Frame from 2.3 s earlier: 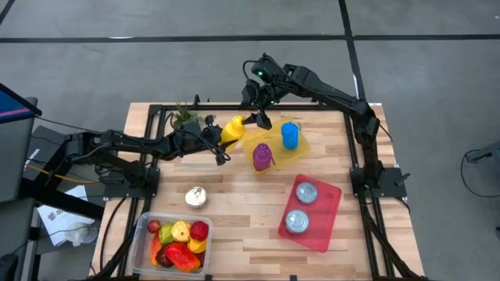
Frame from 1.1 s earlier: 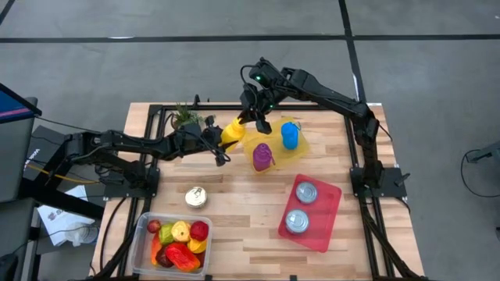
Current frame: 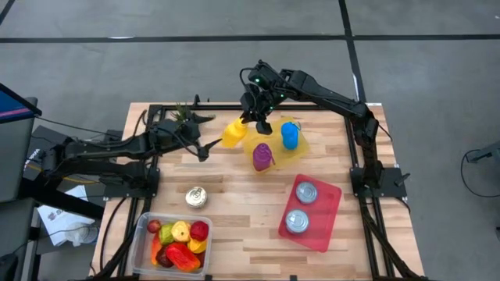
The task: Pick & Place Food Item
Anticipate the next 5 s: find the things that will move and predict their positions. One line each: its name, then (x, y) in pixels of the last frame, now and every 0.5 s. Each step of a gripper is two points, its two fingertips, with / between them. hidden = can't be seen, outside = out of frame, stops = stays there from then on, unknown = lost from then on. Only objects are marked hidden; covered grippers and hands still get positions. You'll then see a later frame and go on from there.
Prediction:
yellow bottle: (234, 133) (241, 132) (248, 131) (255, 130) (256, 132) (257, 133) stops
robot's right gripper: (242, 122)/(241, 120) (247, 119)/(247, 117) (253, 116)/(253, 114) (259, 120)/(259, 118) (261, 120)/(261, 118) (261, 122)/(261, 121) (261, 126)/(261, 124) (259, 126)/(259, 124) (260, 129)/(259, 120) (258, 127)/(257, 116) (241, 129)/(236, 118)

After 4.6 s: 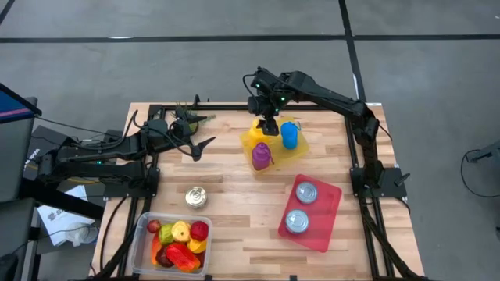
robot's left gripper: (208, 118)/(216, 136) (207, 117)/(215, 135) (207, 117)/(215, 136) (206, 119)/(215, 137) (204, 133)/(213, 148) (202, 164)/(208, 175) (193, 176)/(197, 186) (193, 172)/(196, 182) (195, 176)/(197, 186) (193, 179)/(195, 189) (199, 176)/(201, 186)
robot's right gripper: (258, 127)/(257, 116) (233, 126)/(226, 115) (194, 139)/(189, 122) (223, 169)/(223, 153) (294, 180)/(297, 167) (312, 174)/(315, 162) stops

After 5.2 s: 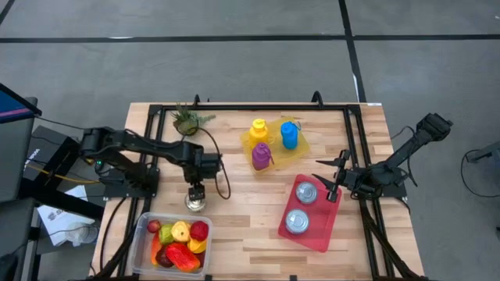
tin can with blue label: (195, 201) (198, 199) (207, 183) (205, 181) (206, 183) (207, 184) (205, 182) (204, 183) (203, 185) (205, 183) (221, 171)
robot's left gripper: (197, 182)/(199, 192) (201, 180)/(203, 190) (218, 170)/(220, 180) (218, 164)/(221, 174) (198, 171)/(211, 176) (201, 182)/(217, 186) (200, 177)/(216, 182) (193, 177)/(210, 181) (197, 181)/(213, 183) (202, 181)/(210, 183) (216, 168)/(222, 174)

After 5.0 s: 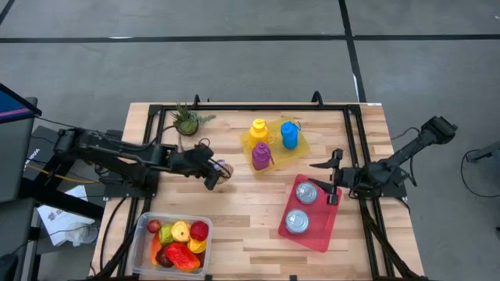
tin can with blue label: (221, 171) (252, 165) (260, 176) (260, 176) (261, 172) (262, 170) (262, 173) (273, 187) (288, 205) (299, 221) (298, 229)
robot's left gripper: (216, 168)/(222, 174) (248, 160)/(250, 171) (260, 170)/(259, 182) (260, 168)/(259, 179) (260, 164)/(259, 175) (261, 162)/(260, 173) (260, 166)/(260, 177) (254, 167)/(250, 188) (232, 171)/(227, 191) (230, 175)/(225, 194) (229, 176)/(224, 196)
robot's right gripper: (309, 178)/(311, 165) (291, 169)/(293, 155) (273, 179)/(272, 160) (273, 187)/(269, 168) (274, 194)/(269, 172) (265, 185)/(261, 163) (263, 183)/(261, 172) (266, 193)/(264, 183) (289, 200)/(288, 190) (301, 224)/(299, 217) (299, 232)/(299, 225)

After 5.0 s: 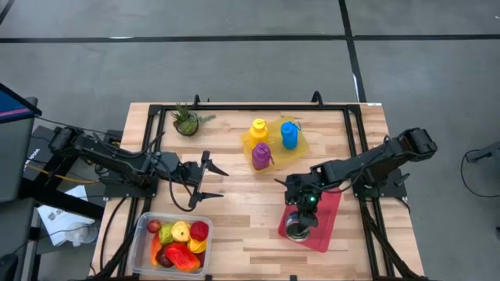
tin can with blue label: (298, 229) (296, 217) stops
robot's left gripper: (229, 176)/(224, 196) (229, 176)/(224, 196) (229, 176)/(224, 196) (229, 169)/(227, 189) (219, 168)/(215, 187) (202, 179)/(196, 196) (204, 168)/(199, 185) (205, 157)/(202, 173) (204, 148)/(203, 163) (205, 153)/(203, 167) (203, 160)/(201, 177)
robot's right gripper: (299, 232)/(299, 225) (298, 222)/(301, 208) (298, 216)/(301, 203) (286, 187)/(284, 166) (295, 193)/(292, 169) (313, 193)/(309, 173) (328, 199)/(321, 180) (319, 184)/(317, 167) (312, 164)/(313, 152) (308, 168)/(310, 156) (308, 168)/(310, 156)

